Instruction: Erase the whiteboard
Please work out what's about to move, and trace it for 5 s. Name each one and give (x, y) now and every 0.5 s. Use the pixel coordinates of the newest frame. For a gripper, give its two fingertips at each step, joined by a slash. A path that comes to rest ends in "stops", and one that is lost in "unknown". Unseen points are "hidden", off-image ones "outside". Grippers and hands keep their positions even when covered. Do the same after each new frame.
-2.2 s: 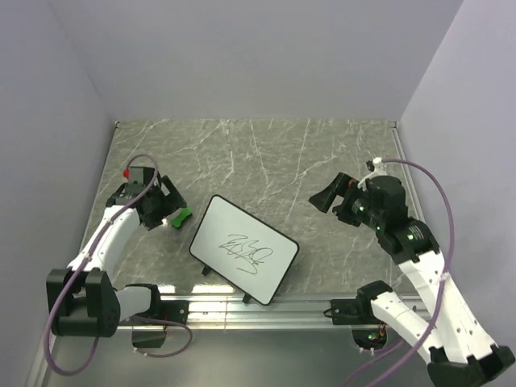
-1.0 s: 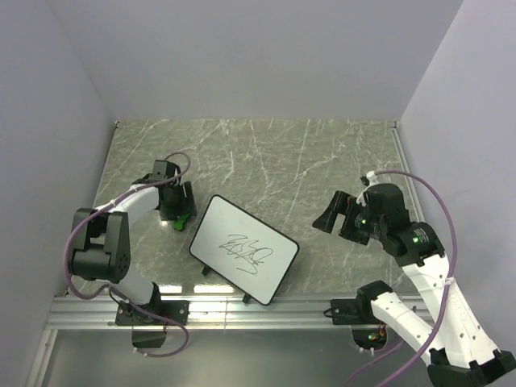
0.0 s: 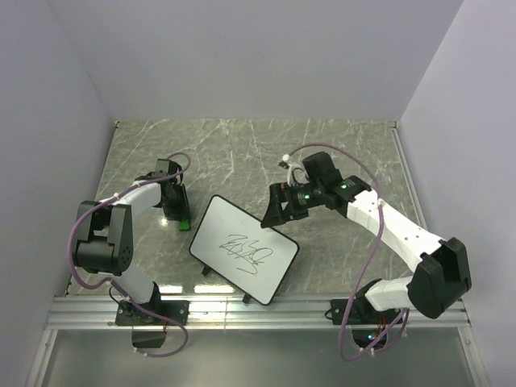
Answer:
black-framed whiteboard: (244, 249) (241, 248) (248, 226) (264, 209) (282, 195) (279, 208) (298, 230) stops
green eraser: (183, 220) (183, 220) (182, 221) (188, 206) (196, 186) (237, 196) (259, 214) (268, 217) (283, 221) (297, 230) (299, 242)
wire easel stand: (239, 267) (239, 266) (253, 260) (272, 255) (290, 251) (292, 251) (293, 252) (293, 252) (294, 253) (292, 253) (289, 252)
robot's left gripper: (183, 219)/(190, 217) (183, 219)/(190, 217) (181, 220)/(187, 218) (177, 219)/(184, 217) (191, 184)/(198, 182) (239, 197)/(243, 196) (260, 212)/(264, 212) (269, 214)/(274, 213) (278, 212)/(283, 212) (297, 225)/(303, 226) (306, 240)/(312, 241)
robot's right gripper: (262, 225)/(278, 220) (260, 229)/(263, 227) (263, 214)/(264, 214) (300, 183)/(300, 183) (294, 182)/(295, 182) (295, 188)/(295, 188) (323, 226)/(323, 227) (322, 229)/(322, 230) (325, 230)/(326, 230) (318, 229)/(319, 230) (320, 234)/(321, 234)

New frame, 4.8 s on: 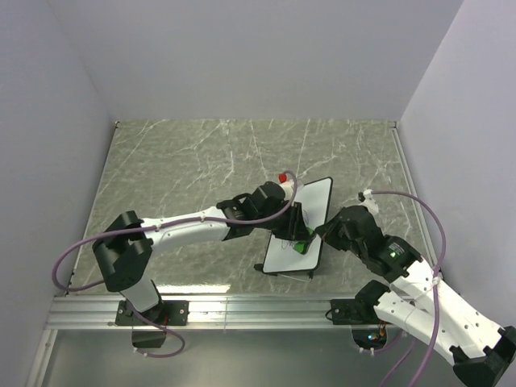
black-framed whiteboard: (299, 227) (300, 229) (299, 228) (300, 230) (300, 231) (301, 231) (300, 230) (299, 230) (299, 239) (301, 245) (301, 246)
green eraser: (304, 240) (288, 244) (287, 235) (302, 226) (291, 220) (309, 224) (302, 225) (257, 200) (223, 214) (210, 220) (208, 221)
robot's left gripper: (305, 238)/(311, 239) (290, 243)/(295, 243) (275, 237)/(280, 237) (314, 229)/(320, 229) (287, 218)/(292, 216) (304, 215)/(309, 215) (311, 227)/(317, 227) (257, 187)/(263, 186) (221, 213)/(227, 211) (201, 220)/(216, 216) (187, 214)/(214, 208)
robot's right gripper: (318, 231)/(318, 231) (320, 235)/(322, 235) (319, 233)/(320, 233) (321, 236)/(322, 236) (321, 237)/(323, 239) (321, 238)/(324, 240) (320, 238)/(323, 240) (318, 235)/(321, 236) (320, 242)/(323, 243) (311, 252)/(336, 263) (326, 210)/(353, 219)

